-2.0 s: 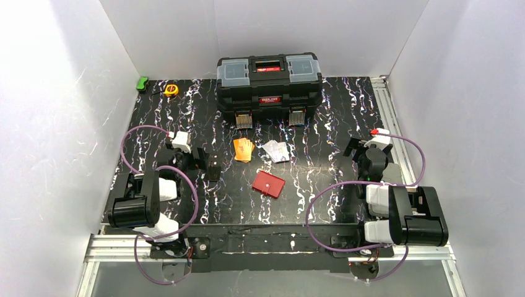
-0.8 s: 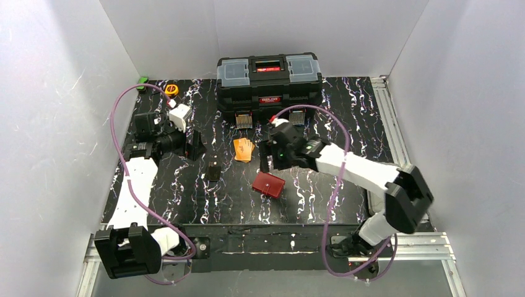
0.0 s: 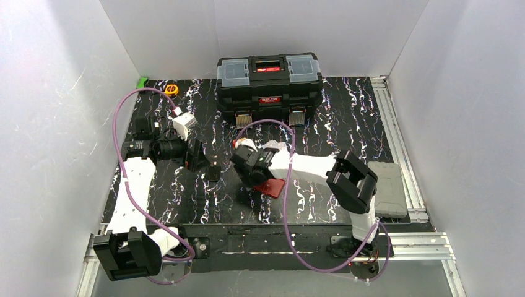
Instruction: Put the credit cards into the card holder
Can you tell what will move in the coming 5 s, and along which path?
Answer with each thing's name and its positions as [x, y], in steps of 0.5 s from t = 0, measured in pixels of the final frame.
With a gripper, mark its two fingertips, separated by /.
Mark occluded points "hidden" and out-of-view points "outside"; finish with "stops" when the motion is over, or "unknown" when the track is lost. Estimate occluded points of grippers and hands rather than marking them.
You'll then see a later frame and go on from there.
red card holder: [268, 184] [275, 189] [274, 189] [270, 188] [263, 187] [258, 182] [249, 182] [244, 178] [241, 159] [241, 132] [245, 129]
left gripper: [195, 170]/[208, 160] [195, 170]/[208, 161] [195, 173]/[209, 164] [192, 180]/[209, 171] [200, 191]/[217, 179] [230, 193]/[232, 171] [237, 186]/[240, 167] [236, 180]/[241, 169] [232, 161]/[236, 156] [232, 138]/[234, 133] [236, 136]/[236, 131]
right gripper: [248, 188]/[260, 184] [266, 196]/[276, 193] [279, 192]/[287, 191] [277, 188]/[285, 188] [276, 184]/[280, 183] [268, 180]/[272, 180] [257, 180]/[260, 181] [250, 176]/[254, 178] [256, 165]/[262, 170] [266, 149]/[277, 159] [257, 136]/[269, 146]

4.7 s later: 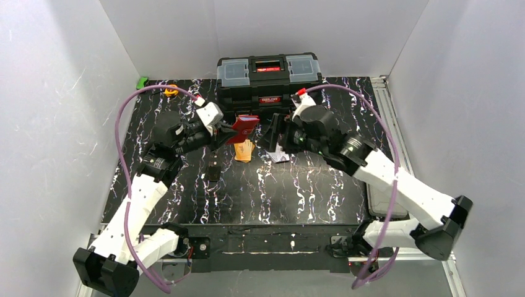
red card holder: [243, 130] [245, 129] [247, 129] [247, 130] [248, 130] [247, 129] [249, 131] [252, 133] stops
left gripper: [234, 135]/[235, 130] [236, 137]/[237, 132] [239, 139]/[238, 134] [240, 140]/[239, 134] [241, 139]/[239, 134] [241, 138]/[240, 133] [244, 140]/[242, 135] stops
right gripper: [261, 142]/[272, 152] [255, 133]/[268, 144] [251, 128]/[265, 139] [251, 129]/[264, 139] [251, 130]/[263, 139] [251, 131]/[258, 136] [255, 133]/[261, 137] [262, 136]/[266, 141] [262, 139]/[268, 146] [251, 137]/[263, 147] [250, 137]/[262, 146]

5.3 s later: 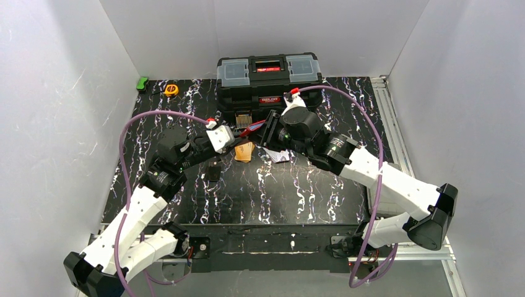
right gripper: [249, 136]/[262, 145] [251, 136]/[262, 144] [258, 136]/[265, 144] [261, 136]/[268, 144] [265, 134]/[273, 143] [261, 135]/[270, 142] [262, 135]/[269, 142] [264, 135]/[270, 142] [264, 134]/[269, 140] [264, 134]/[268, 139] [266, 137]/[269, 143]

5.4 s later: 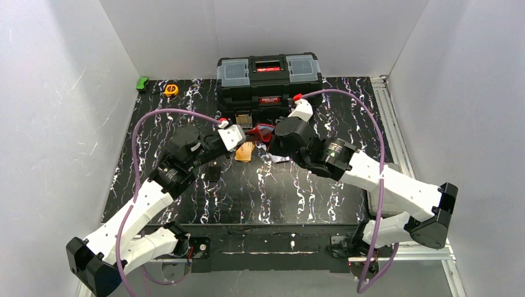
red card holder: [262, 133] [259, 128] [252, 119] [249, 116] [249, 118] [249, 120] [249, 123] [250, 123] [251, 125] [251, 127] [244, 130]
left gripper: [253, 136]/[252, 131] [250, 133]/[248, 128] [243, 126]/[241, 121] [240, 124]/[239, 119] [239, 127]/[237, 122] [239, 129]/[237, 124] [240, 131]/[238, 126] [242, 133]/[240, 128] [243, 134]/[241, 129] [243, 134]/[242, 129] [239, 135]/[239, 131]
right gripper: [268, 139]/[271, 145] [265, 142]/[269, 153] [266, 144]/[274, 157] [252, 144]/[265, 157] [247, 132]/[257, 143] [249, 128]/[258, 137] [251, 126]/[261, 135] [253, 127]/[262, 134] [259, 129]/[264, 137] [263, 134]/[269, 143] [261, 139]/[270, 151]

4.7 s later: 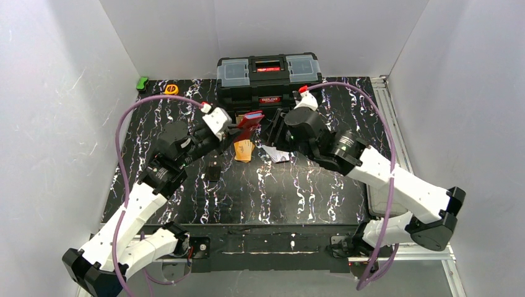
red card holder: [249, 126] [244, 133] [244, 136] [244, 136] [244, 136] [244, 137] [244, 136] [243, 134] stops
left gripper: [241, 133]/[241, 128] [240, 138]/[240, 134] [241, 141]/[242, 138] [241, 140]/[242, 137] [242, 141]/[243, 137] [242, 142]/[243, 138] [241, 140]/[241, 137] [239, 137]/[240, 134] stops
right gripper: [261, 135]/[270, 146] [254, 138]/[262, 148] [246, 136]/[250, 144] [248, 138]/[251, 145] [249, 137]/[252, 145] [249, 136]/[253, 143] [250, 139]/[254, 148] [251, 143]/[255, 155] [251, 147]/[257, 162] [250, 146]/[256, 163] [247, 139]/[253, 156]

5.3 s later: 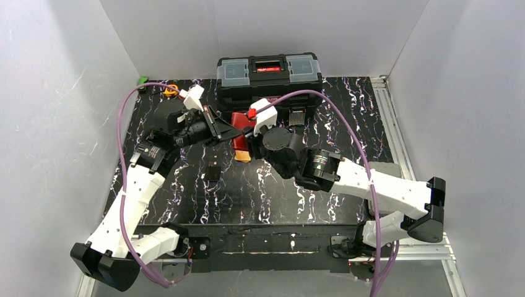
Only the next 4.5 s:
red card holder: [243, 131] [243, 132] [244, 131] [243, 128] [243, 123] [243, 119] [245, 117] [249, 121] stops
left gripper: [241, 134]/[241, 130] [241, 133]/[241, 130] [242, 132]/[242, 129] [242, 129]/[242, 126] [241, 125]/[241, 122] [240, 121]/[240, 118] [240, 120]/[240, 116] [244, 123]/[244, 120] stops
right gripper: [245, 135]/[251, 153] [246, 133]/[252, 150] [248, 128]/[253, 147] [247, 129]/[251, 144] [248, 132]/[252, 144] [252, 142]/[257, 151] [257, 150]/[263, 153] [260, 134]/[268, 131] [259, 122]/[266, 118] [256, 114]/[260, 111]

